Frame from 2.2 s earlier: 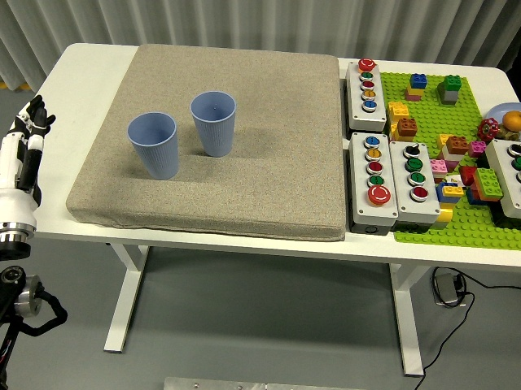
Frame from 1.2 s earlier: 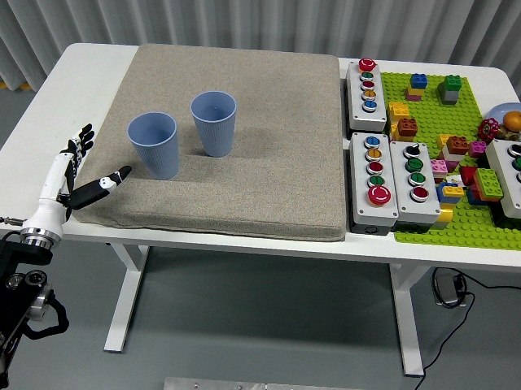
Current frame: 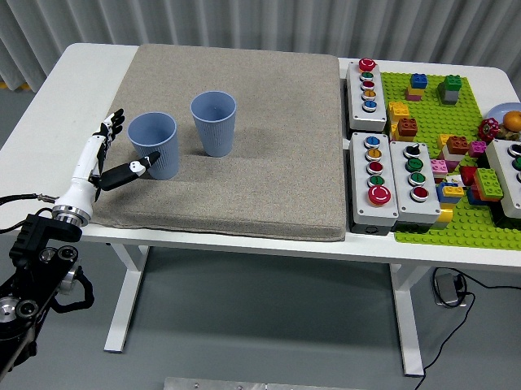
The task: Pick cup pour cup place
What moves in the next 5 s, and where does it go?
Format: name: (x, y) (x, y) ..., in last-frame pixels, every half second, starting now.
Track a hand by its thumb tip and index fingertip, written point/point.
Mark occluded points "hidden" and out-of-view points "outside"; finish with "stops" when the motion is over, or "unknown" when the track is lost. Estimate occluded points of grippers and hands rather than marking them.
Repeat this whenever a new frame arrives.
blue ribbed plastic cup: (155, 145) (155, 145) (155, 145) (155, 145) (155, 145) (157, 144) (160, 144) (156, 144) (155, 134) (150, 105) (156, 91)
white and black robot hand: (159, 154)/(122, 110) (165, 154)/(130, 111) (171, 156)/(137, 115) (174, 156)/(140, 115) (176, 153)/(145, 112) (181, 152)/(149, 114) (184, 152)/(151, 118) (182, 148)/(148, 116) (181, 140)/(148, 104) (174, 120)/(148, 74) (179, 110)/(157, 62)

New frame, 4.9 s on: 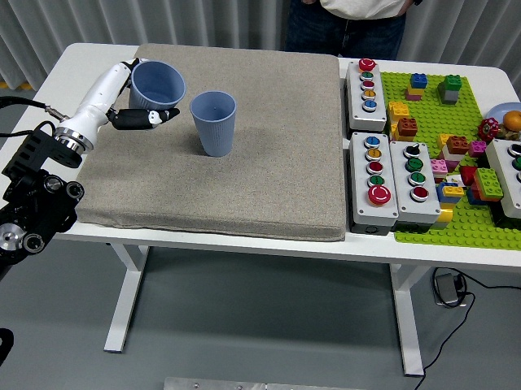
blue ribbed plastic cup: (155, 92) (160, 86) (167, 83) (168, 83) (167, 83) (169, 79) (172, 78) (177, 77) (177, 76) (177, 74) (180, 70)
white and black robot hand: (178, 110)/(155, 63) (183, 108)/(165, 58) (186, 106)/(173, 56) (186, 110)/(179, 59) (183, 111)/(180, 59) (184, 107)/(183, 56) (187, 106)/(187, 55) (190, 105)/(194, 55) (189, 104)/(195, 53) (188, 102)/(196, 52) (190, 98)/(199, 49)

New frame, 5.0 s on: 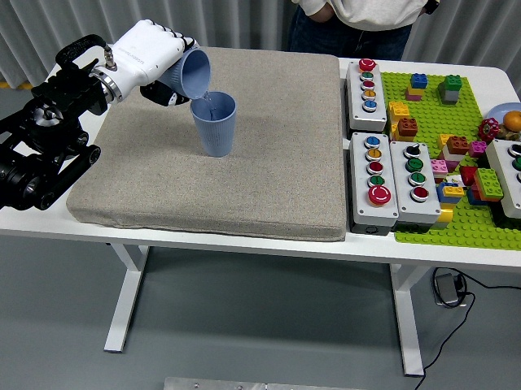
blue ribbed plastic cup: (180, 70) (181, 70) (181, 71) (180, 71) (182, 70) (183, 67) (164, 59) (127, 54) (112, 77) (135, 112) (158, 146)
white and black robot hand: (190, 98)/(199, 49) (190, 98)/(200, 49) (189, 99)/(201, 51) (188, 99)/(200, 51) (190, 98)/(202, 50) (193, 96)/(204, 46) (182, 84)/(174, 31) (155, 67)/(119, 23) (144, 79)/(92, 50) (167, 116)/(118, 87) (188, 150)/(146, 119)

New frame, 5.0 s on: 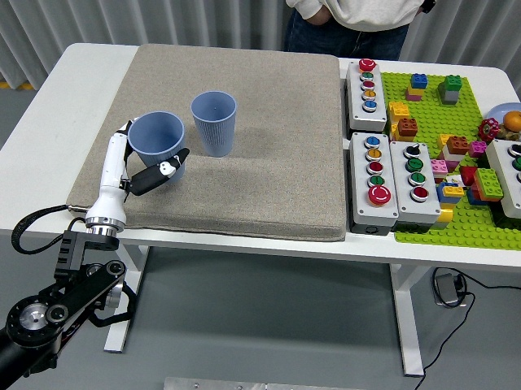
blue ribbed plastic cup: (158, 146) (171, 154) (181, 162) (184, 161) (186, 162) (188, 163) (187, 164) (185, 166) (183, 167) stops
white and black robot hand: (188, 150)/(146, 119) (199, 155)/(160, 124) (208, 167)/(173, 133) (212, 167)/(177, 132) (214, 167)/(183, 129) (213, 164)/(189, 125) (213, 165)/(188, 127) (212, 168)/(188, 129) (211, 170)/(186, 130) (210, 172)/(185, 131) (207, 174)/(181, 131)

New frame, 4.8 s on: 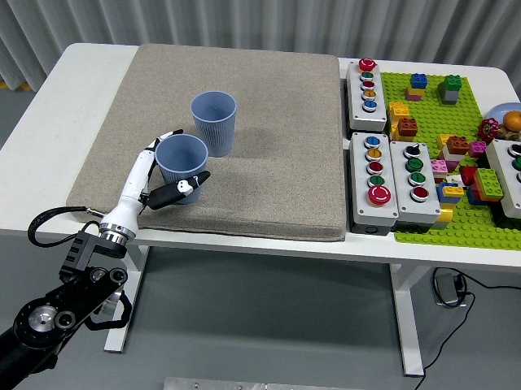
white and black robot hand: (209, 173)/(183, 130) (204, 175)/(177, 132) (200, 177)/(171, 132) (197, 177)/(167, 130) (189, 167)/(156, 119) (128, 104)/(115, 79) (71, 87)/(99, 85) (64, 91)/(89, 91) (62, 93)/(83, 93) (61, 93)/(80, 93) (60, 91)/(78, 91)

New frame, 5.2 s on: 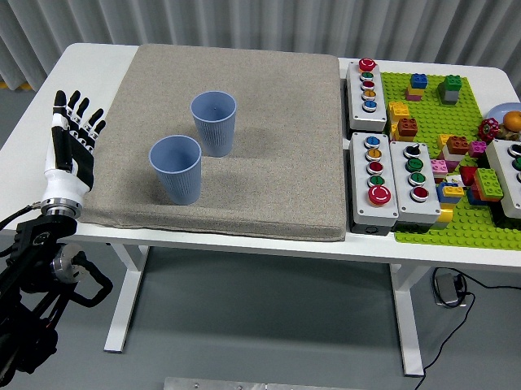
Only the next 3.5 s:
human hand on the left: outside outside outside outside outside (239, 31)/(232, 43) (228, 77)/(190, 99) (234, 97)/(189, 117)
human hand on the right: outside outside outside outside (375, 6)/(371, 12) (308, 20)/(301, 26) (280, 39)/(275, 47) (251, 93)/(249, 108)

